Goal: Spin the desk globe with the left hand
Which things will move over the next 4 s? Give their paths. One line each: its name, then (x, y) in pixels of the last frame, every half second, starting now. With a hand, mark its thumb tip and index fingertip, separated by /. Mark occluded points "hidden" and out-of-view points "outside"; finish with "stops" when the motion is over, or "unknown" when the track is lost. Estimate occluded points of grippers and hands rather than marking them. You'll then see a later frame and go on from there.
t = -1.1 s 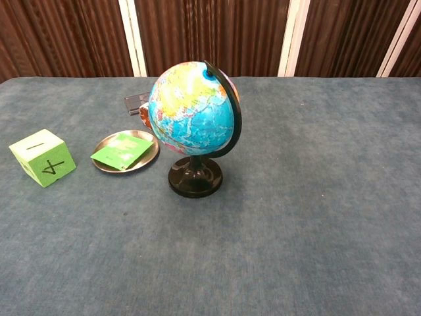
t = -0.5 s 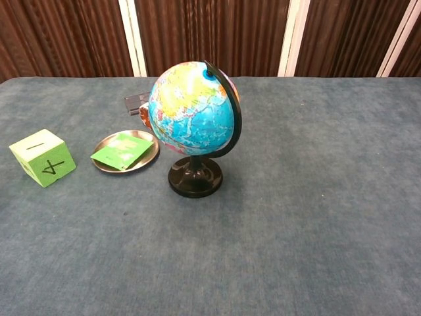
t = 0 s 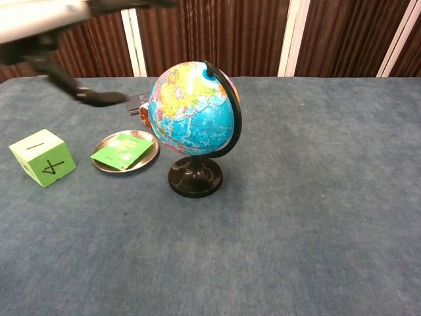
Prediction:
desk globe: (195, 123) (195, 123) (192, 122) (187, 119) (189, 120) (192, 122) (194, 123) (187, 116) (186, 116)
left robot hand: (126, 98)/(176, 4) (214, 110)/(266, 28) (229, 113)/(277, 41) (198, 115)/(244, 45) (174, 121)/(223, 46) (209, 117)/(260, 40) (230, 117)/(278, 45) (193, 112)/(234, 42) (127, 101)/(161, 28)

